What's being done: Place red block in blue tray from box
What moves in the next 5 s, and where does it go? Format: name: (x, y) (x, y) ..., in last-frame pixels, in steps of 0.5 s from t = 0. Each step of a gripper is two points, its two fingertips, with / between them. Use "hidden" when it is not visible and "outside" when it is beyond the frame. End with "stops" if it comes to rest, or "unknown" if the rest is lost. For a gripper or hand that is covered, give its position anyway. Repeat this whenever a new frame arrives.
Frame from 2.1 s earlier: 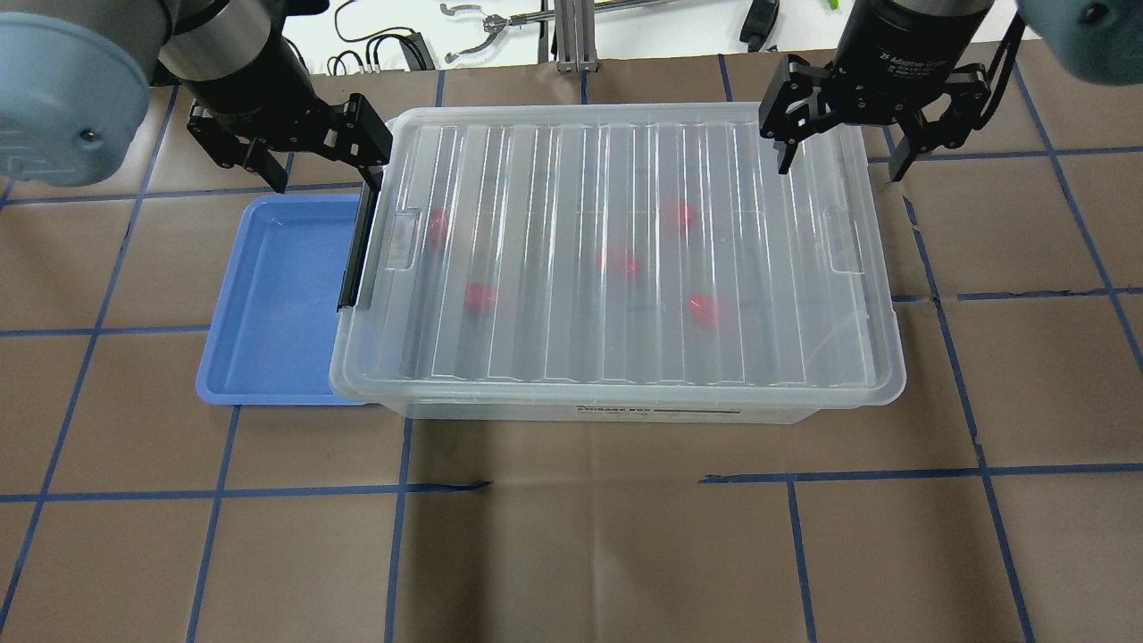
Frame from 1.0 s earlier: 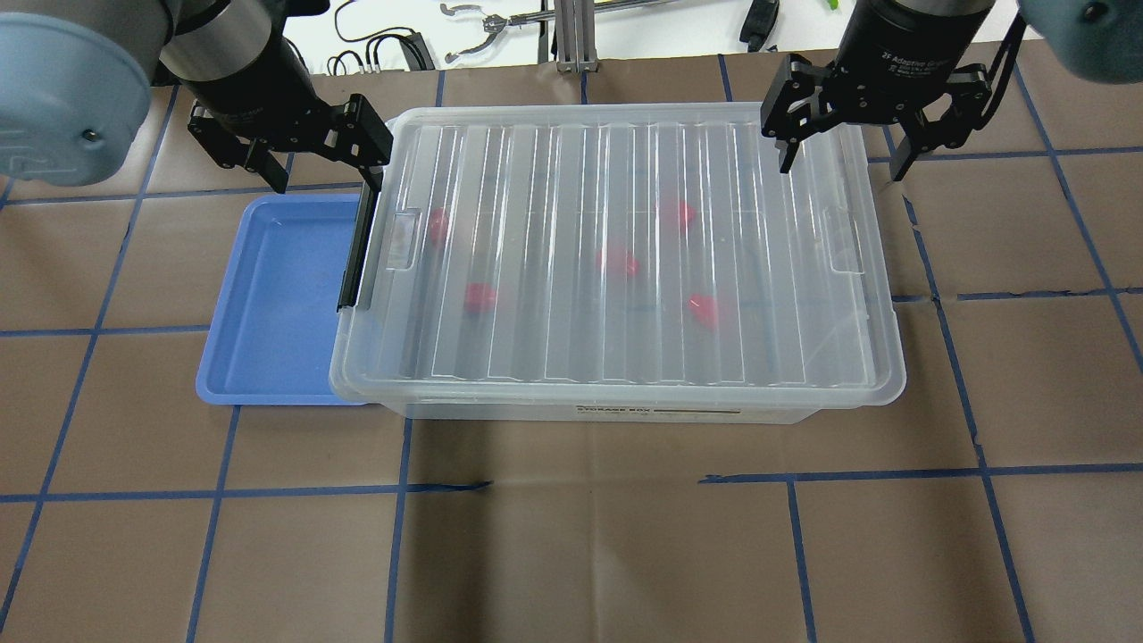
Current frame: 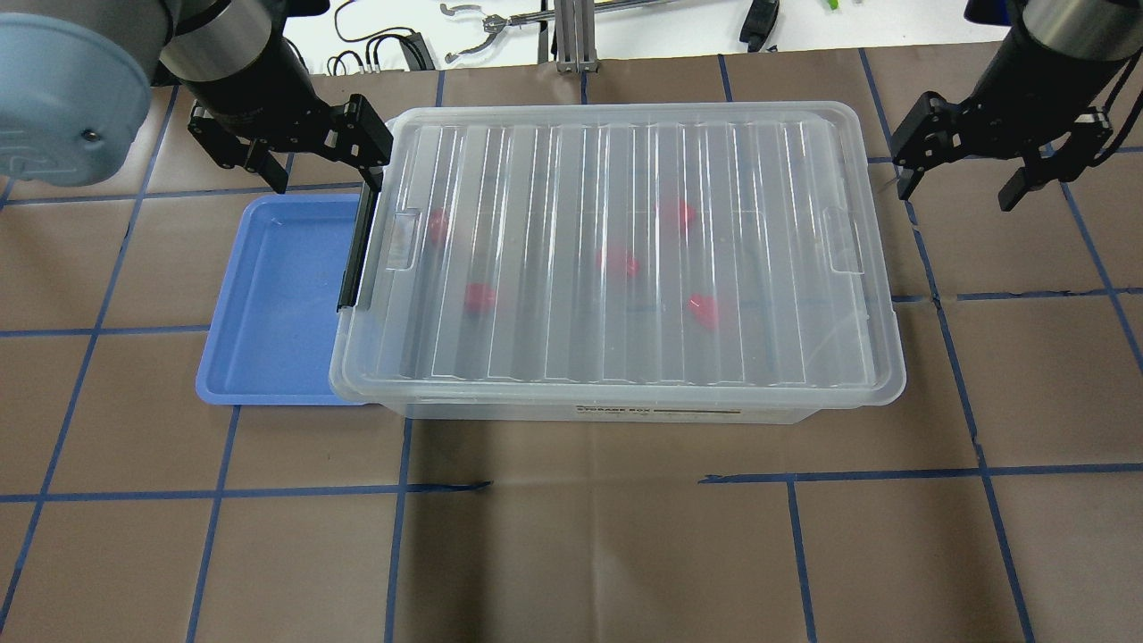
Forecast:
clear plastic box lid: (620, 252) (620, 252) (620, 252) (629, 252) (661, 252) (706, 252) (752, 253) (797, 253) (807, 254) stops
robot's left gripper: (289, 186)/(376, 184) (290, 186)/(377, 185) (290, 186)/(377, 185) (291, 187)/(378, 185) (295, 186)/(378, 194) (305, 198)/(380, 219) (327, 202)/(385, 242) (382, 209)/(411, 268) (422, 239)/(423, 304) (443, 251)/(439, 310) (459, 255)/(455, 310)
robot's right gripper: (904, 192)/(998, 203) (873, 241)/(956, 251) (864, 267)/(944, 275) (864, 263)/(942, 264) (898, 262)/(976, 260) (957, 264)/(1037, 263) (1014, 265)/(1097, 263) (1053, 268)/(1138, 267) (1074, 237)/outside (1005, 166)/(1104, 167) (852, 139)/(952, 145)

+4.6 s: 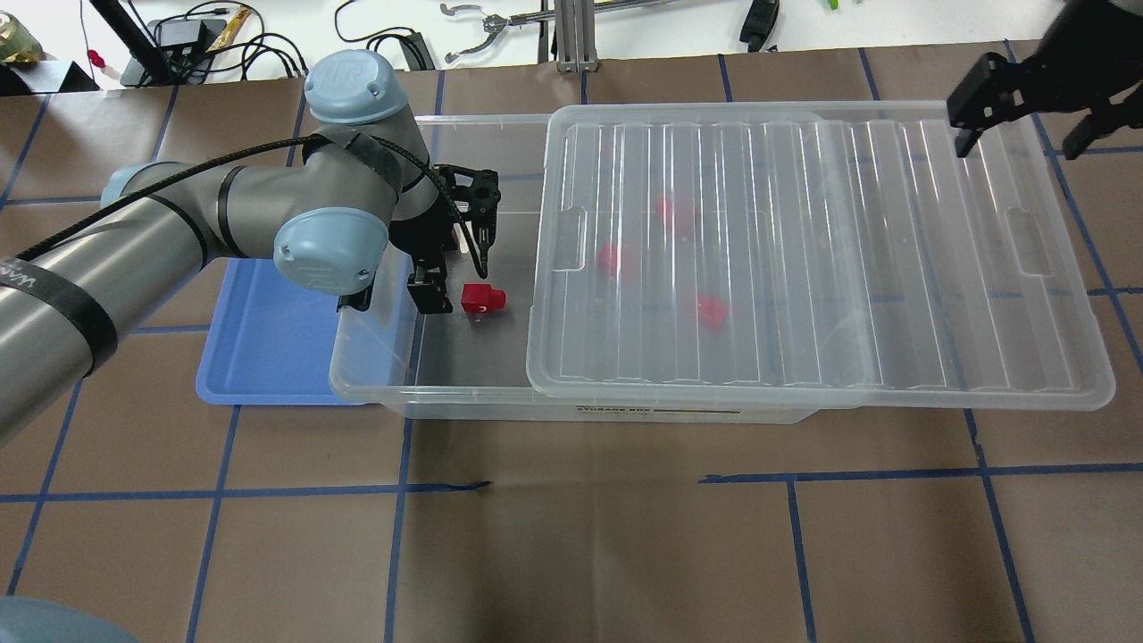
red block: (482, 298) (482, 298) (482, 298) (480, 298) (472, 276) (461, 237) (377, 220) (284, 233) (286, 255) (309, 283) (316, 296)
robot's left gripper: (449, 251)/(444, 308) (463, 259)/(459, 313) (479, 277)/(476, 329) (481, 285)/(479, 323) (476, 285)/(476, 306) (462, 234)/(461, 257) (375, 211)/(373, 235) (281, 222)/(277, 246) (285, 247)/(281, 270) (309, 273)/(306, 294) (309, 261)/(303, 304)
robot's right gripper: (963, 151)/(1063, 153) (817, 141)/(918, 147) (785, 149)/(885, 156) (784, 160)/(884, 167) (778, 163)/(877, 170) (779, 163)/(878, 171) (779, 164)/(878, 172) (860, 147)/(958, 153) (1019, 160)/(1113, 161) (1103, 196)/outside (1105, 237)/outside

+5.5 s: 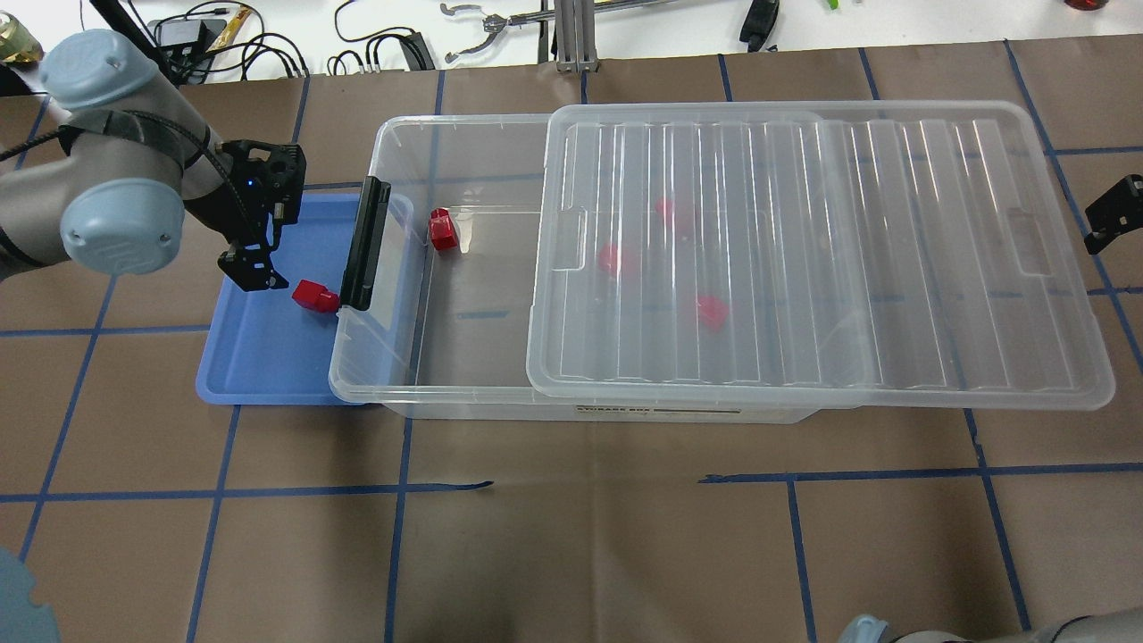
clear plastic box lid: (807, 254) (793, 254) (754, 254) (722, 253) (690, 251) (660, 249) (632, 248) (620, 248) stops
robot's left gripper: (291, 226)/(283, 285) (283, 176)/(280, 237) (311, 129)/(345, 184) (330, 130)/(393, 170) (314, 147)/(390, 174) (310, 157)/(394, 168) (303, 174)/(391, 177) (294, 188)/(384, 191) stops
robot's right gripper: (1093, 247)/outside (1064, 256)/outside (1024, 260)/(1107, 264) (995, 258)/(1074, 262) (958, 254)/(1037, 256) (927, 250)/(1004, 253) (892, 247)/(968, 251) (893, 226)/(971, 228) (883, 162)/(972, 166) (798, 135)/(896, 144) (776, 155)/(875, 164)

